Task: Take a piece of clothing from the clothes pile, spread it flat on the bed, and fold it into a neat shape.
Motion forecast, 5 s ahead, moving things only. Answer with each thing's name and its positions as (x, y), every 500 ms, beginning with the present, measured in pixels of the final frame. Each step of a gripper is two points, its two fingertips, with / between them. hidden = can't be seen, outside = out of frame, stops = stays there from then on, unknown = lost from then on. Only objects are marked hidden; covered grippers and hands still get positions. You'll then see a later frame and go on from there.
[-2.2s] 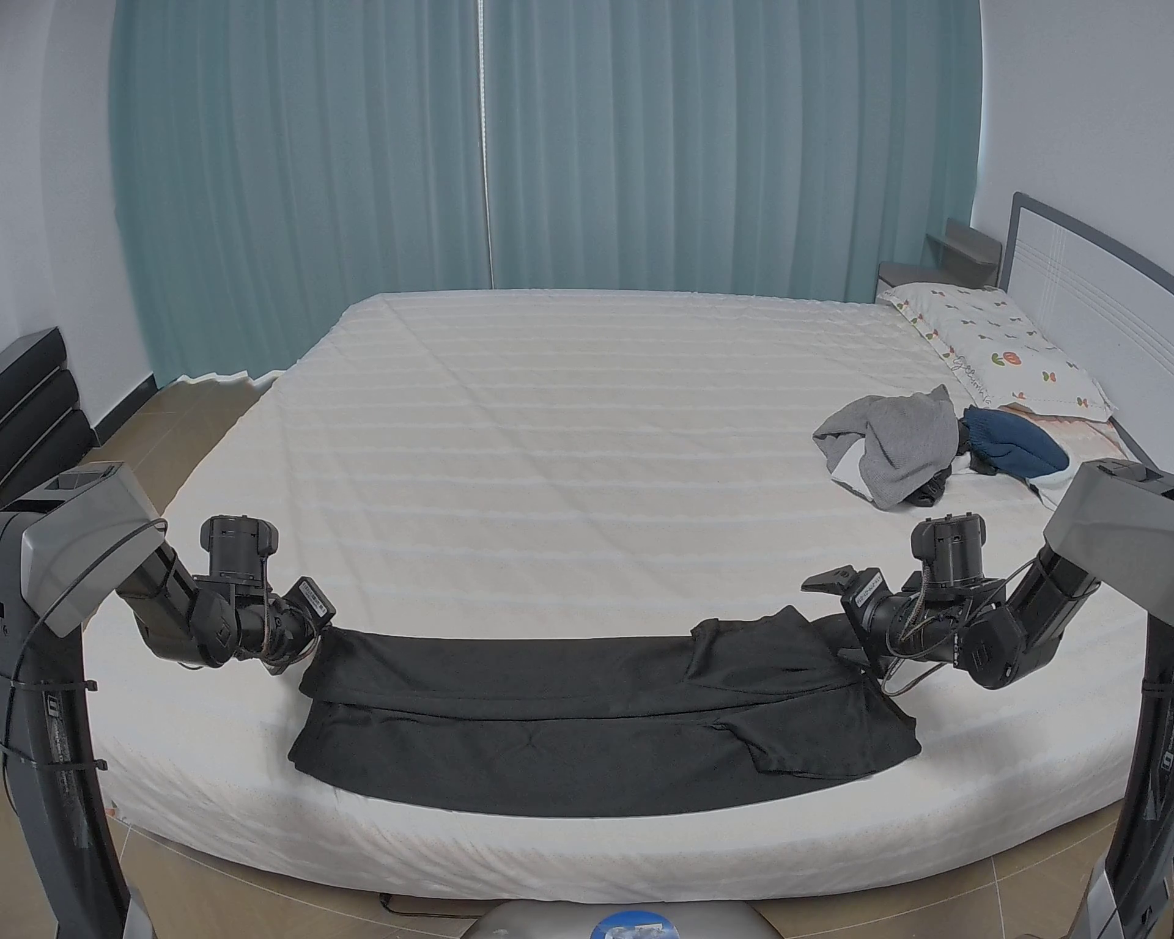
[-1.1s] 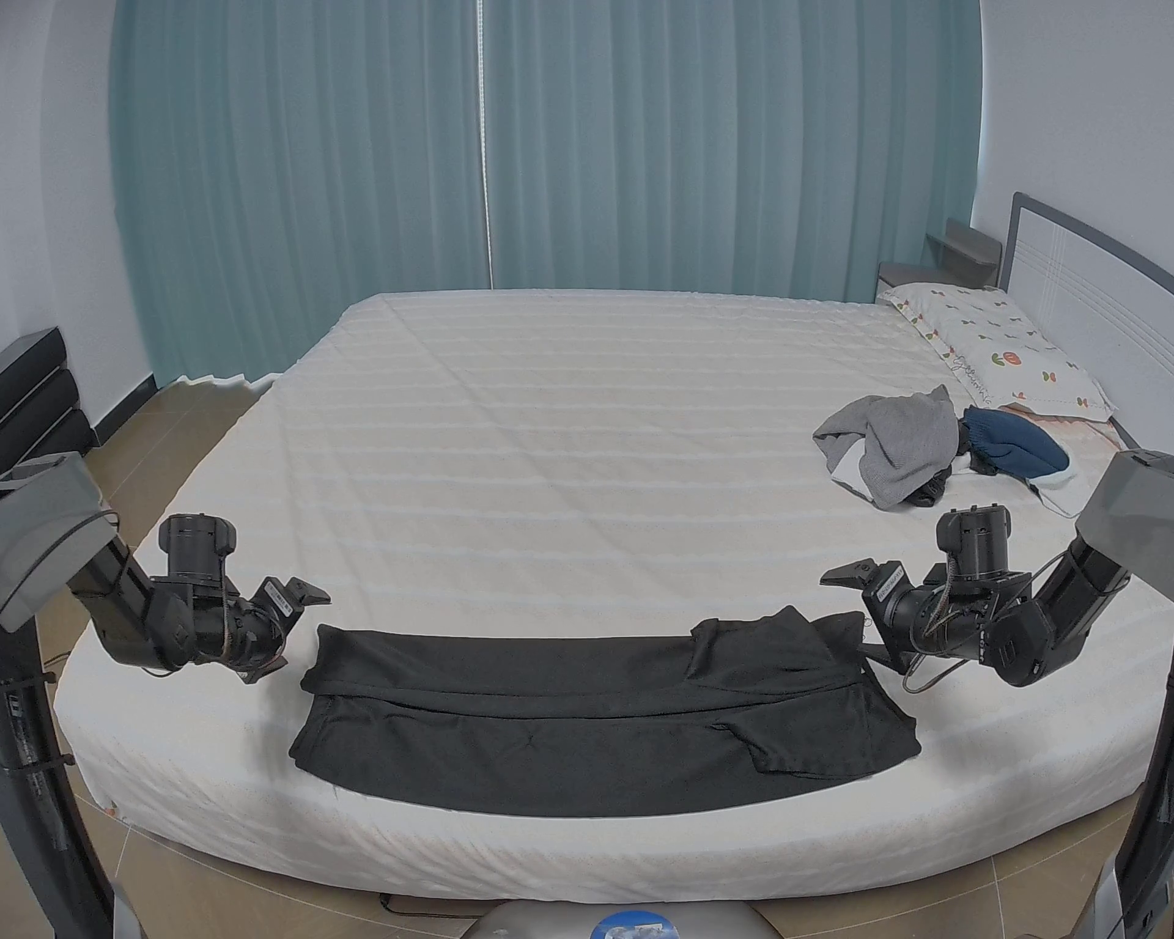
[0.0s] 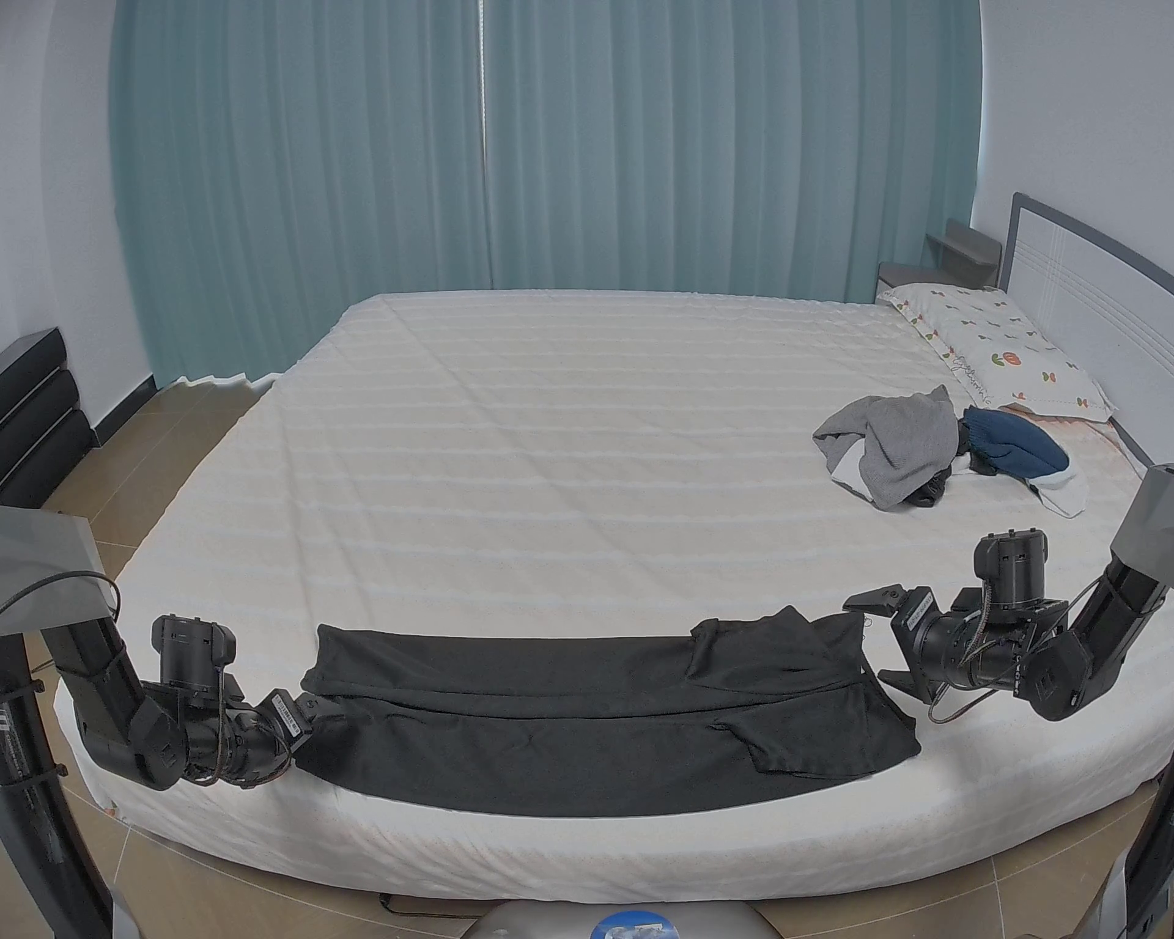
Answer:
robot's left gripper: (289, 762)/(341, 718) (297, 766)/(301, 764) (273, 779)/(317, 753) (254, 702)/(310, 658) (291, 669)/(351, 634) (313, 682)/(371, 651) (314, 697)/(375, 676) (309, 704)/(370, 684) (318, 709)/(363, 695) (331, 692)/(337, 690) (332, 681)/(338, 678)

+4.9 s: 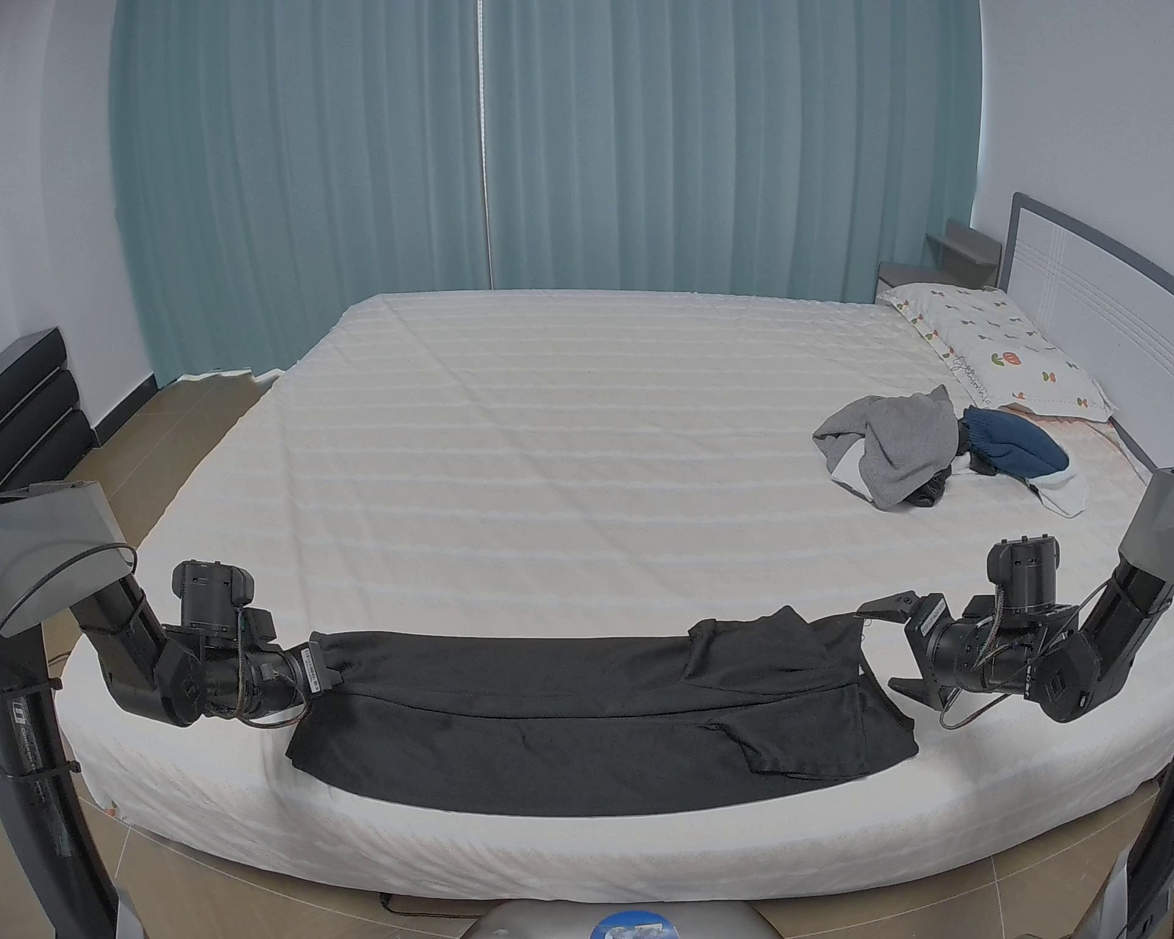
black garment: (605, 719) (607, 701) (598, 701) (570, 701) (530, 699) (475, 701) (446, 712) (455, 709) (468, 708) (522, 710) (594, 714)
robot's left gripper: (332, 681)/(337, 679) (340, 660)/(345, 657) (356, 647)/(362, 644) (387, 650)/(394, 646) (455, 632)/(463, 628) (523, 637)/(531, 633) (525, 658)/(577, 625) (451, 664)/(524, 605) (373, 662)/(416, 588) (354, 686)/(393, 615) (355, 693)/(394, 623)
robot's right gripper: (863, 605)/(893, 673) (863, 603)/(893, 671) (867, 599)/(896, 667) (868, 596)/(897, 665) (868, 595)/(897, 664) (867, 595)/(896, 664) (865, 598)/(895, 667) (856, 604)/(888, 671) (767, 628)/(822, 683) (690, 663)/(770, 685) (671, 676)/(758, 684)

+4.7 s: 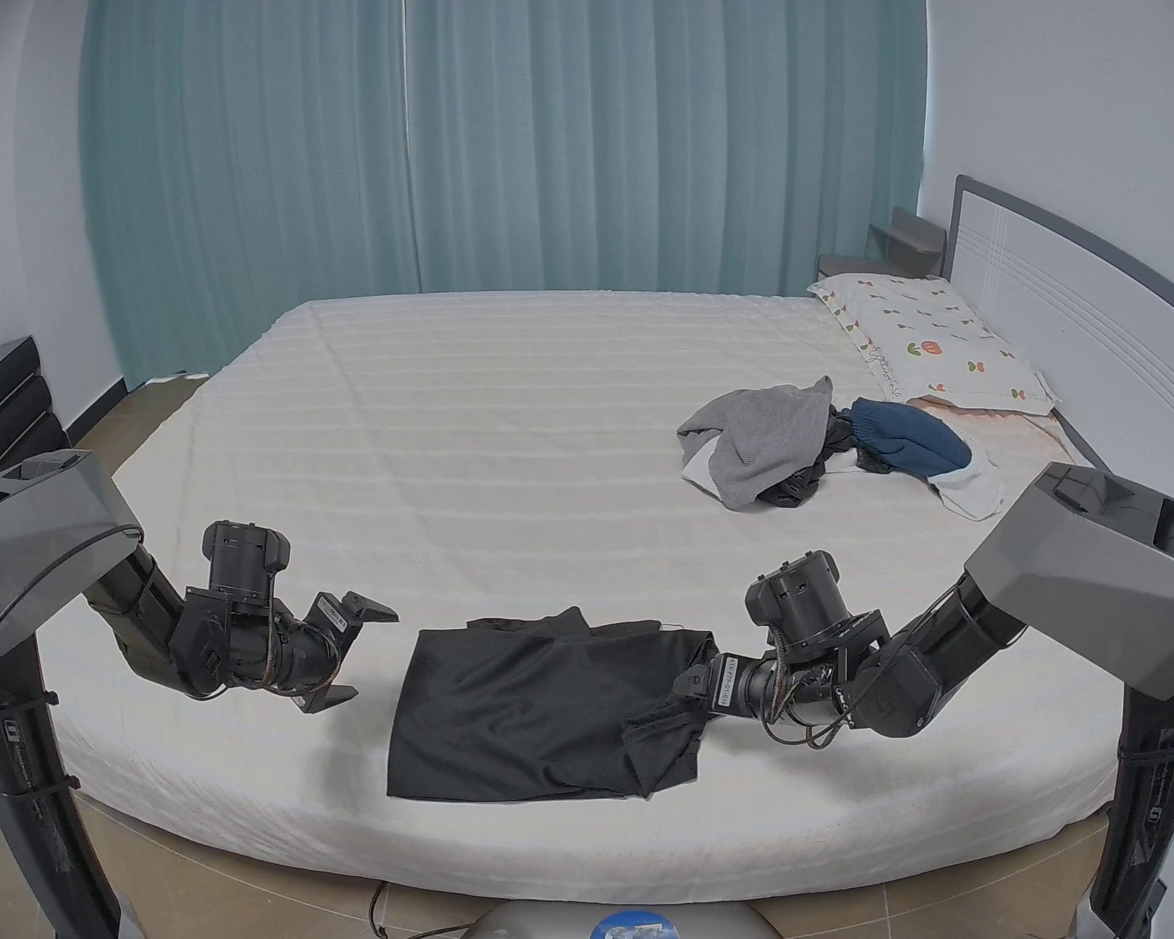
black garment: (554, 712) (620, 715) (620, 720) (624, 721) (628, 722) (631, 723) (627, 723) (597, 726) (562, 728) stops
robot's left gripper: (354, 691)/(393, 620) (355, 694)/(395, 624) (355, 695)/(395, 626) (355, 695)/(396, 626) (355, 695)/(396, 626) (355, 695)/(396, 626) (364, 690)/(402, 619) (386, 684)/(427, 612) (394, 677)/(448, 620) (401, 671)/(448, 628) (415, 659)/(419, 656)
robot's right gripper: (681, 675)/(763, 692) (671, 685)/(758, 689) (709, 714)/(796, 705) (767, 730)/(850, 721) (811, 738)/(889, 727) (800, 698)/(872, 707) (758, 643)/(820, 677) (741, 622)/(799, 661) (704, 617)/(763, 654) (679, 616)/(737, 655) (702, 634)/(705, 636)

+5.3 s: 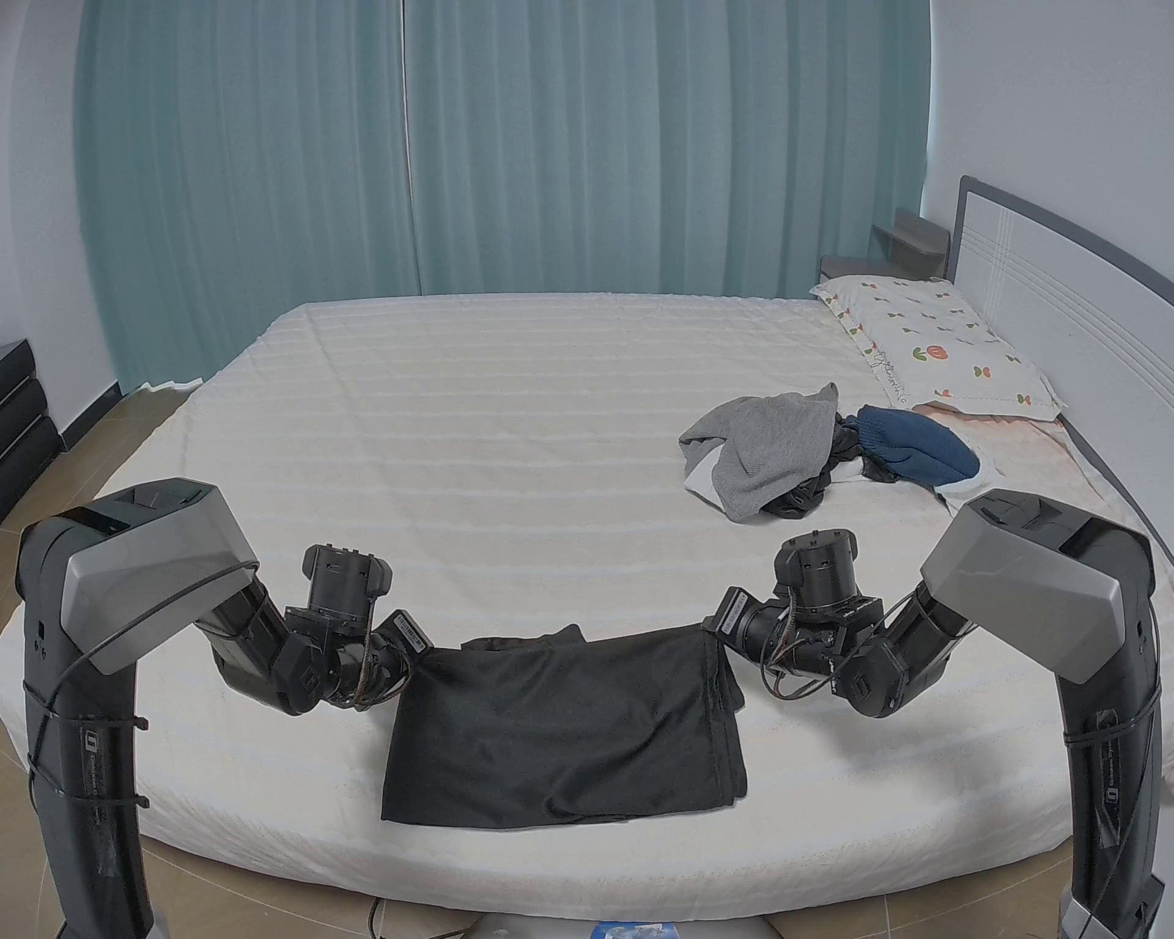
robot's left gripper: (412, 660)/(415, 657) (411, 660)/(414, 657) (384, 682)/(437, 630) (377, 688)/(424, 628) (367, 689)/(412, 627) stops
robot's right gripper: (711, 612)/(714, 614) (717, 607)/(719, 610) (692, 594)/(745, 635) (719, 695)/(782, 724) (695, 730)/(759, 751) (742, 762)/(746, 763) (753, 769)/(757, 770) (726, 741)/(792, 753) (707, 629)/(767, 660) (695, 610)/(741, 646) (722, 624)/(725, 627)

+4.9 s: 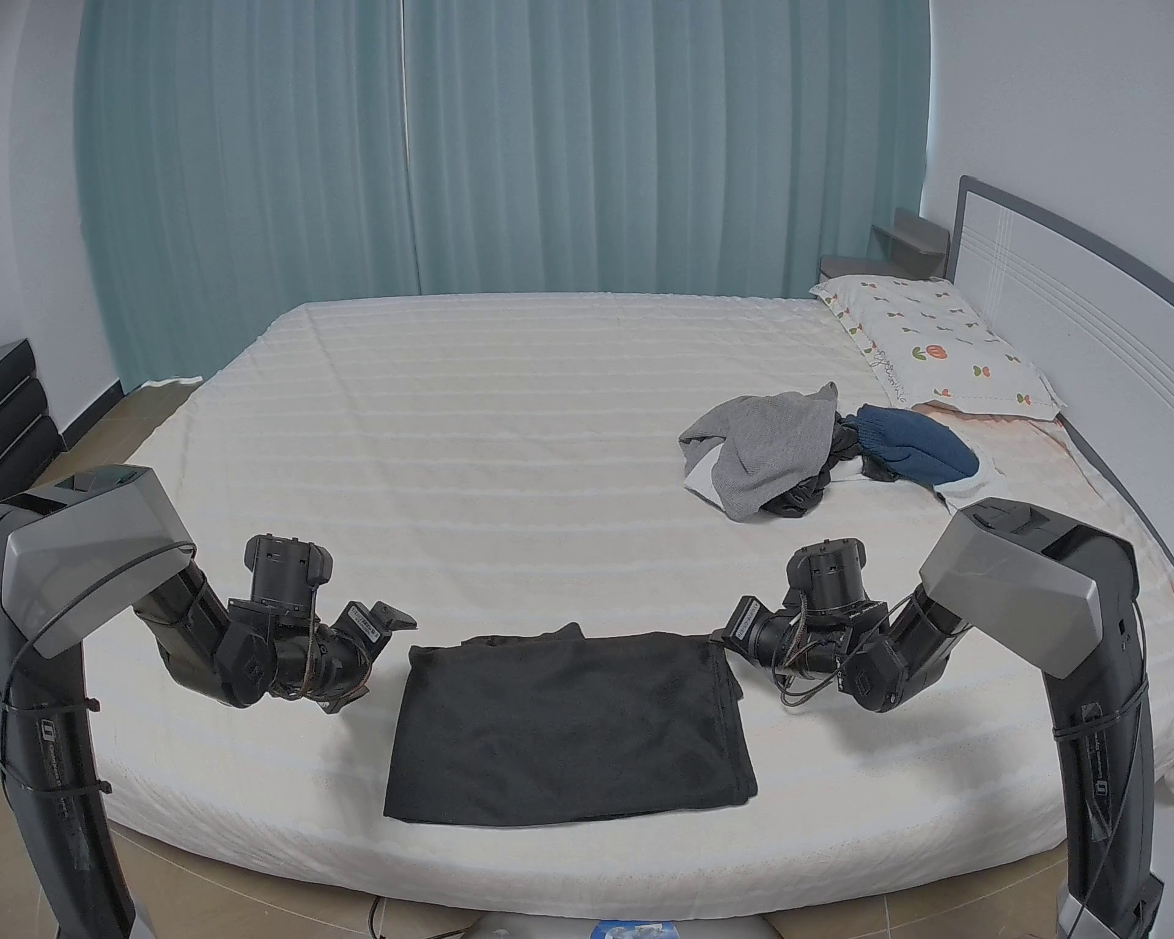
robot's left gripper: (367, 688)/(413, 626) (367, 688)/(414, 627) (383, 667)/(432, 608) (421, 645)/(424, 642) (412, 645)/(416, 643) (409, 647)/(413, 645) (387, 675)/(436, 629) (367, 697)/(415, 637) stops
robot's right gripper: (718, 626)/(721, 628) (729, 621)/(731, 624) (707, 602)/(757, 646) (687, 602)/(739, 644) (710, 616)/(713, 618) (714, 605)/(717, 607) (697, 608)/(750, 645) (728, 708)/(787, 739) (710, 730)/(774, 756) (744, 760)/(748, 761) (753, 766)/(757, 767)

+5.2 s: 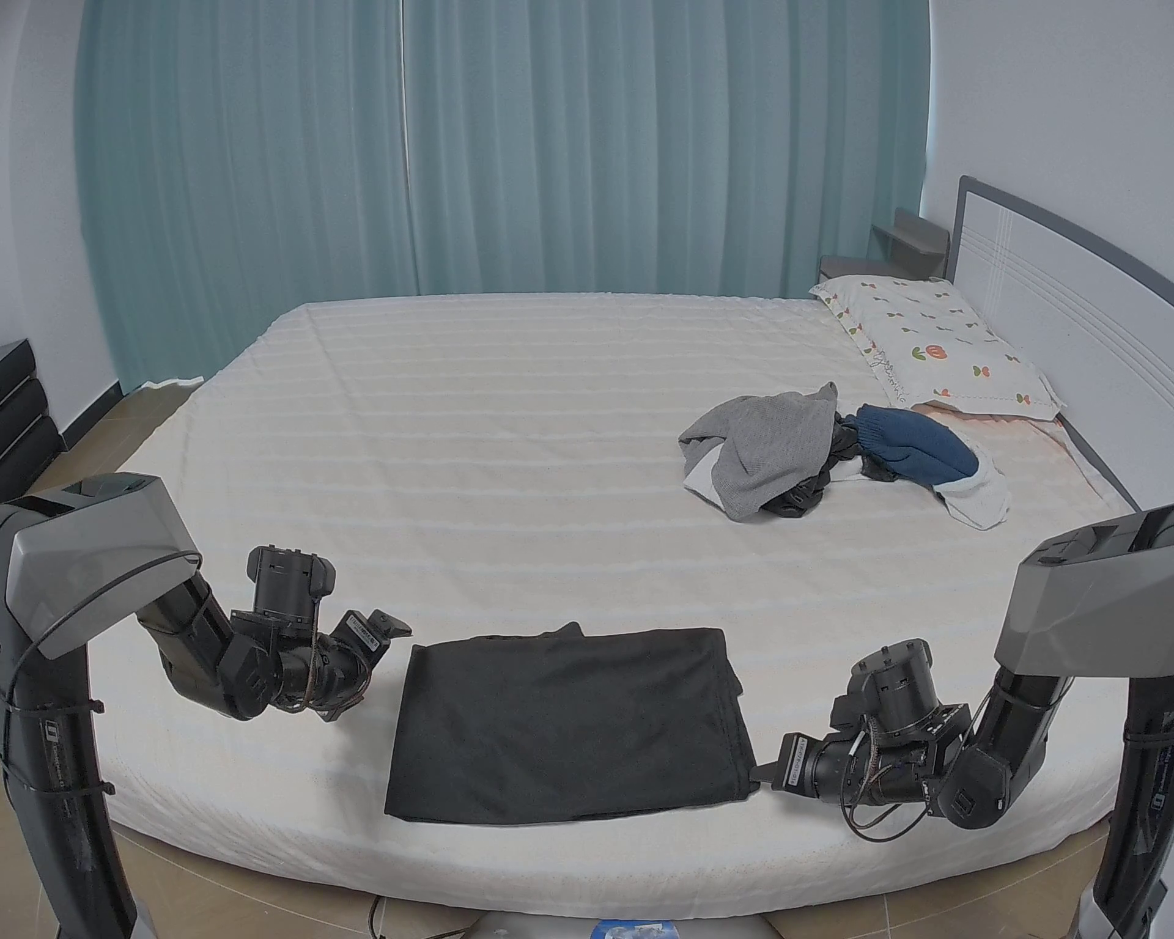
robot's left gripper: (361, 695)/(408, 633) (368, 706)/(419, 649) (388, 727)/(451, 695) (403, 728)/(468, 702) (428, 714)/(433, 712) (427, 716)/(432, 714) (417, 711)/(421, 709) (410, 711)/(414, 709) (408, 712)/(412, 710) (408, 714)/(412, 711) (409, 728)/(414, 726)
robot's right gripper: (753, 764)/(760, 766) (776, 696)/(831, 734) (863, 661)/(900, 715) (860, 666)/(897, 719) (860, 668)/(897, 721) stops

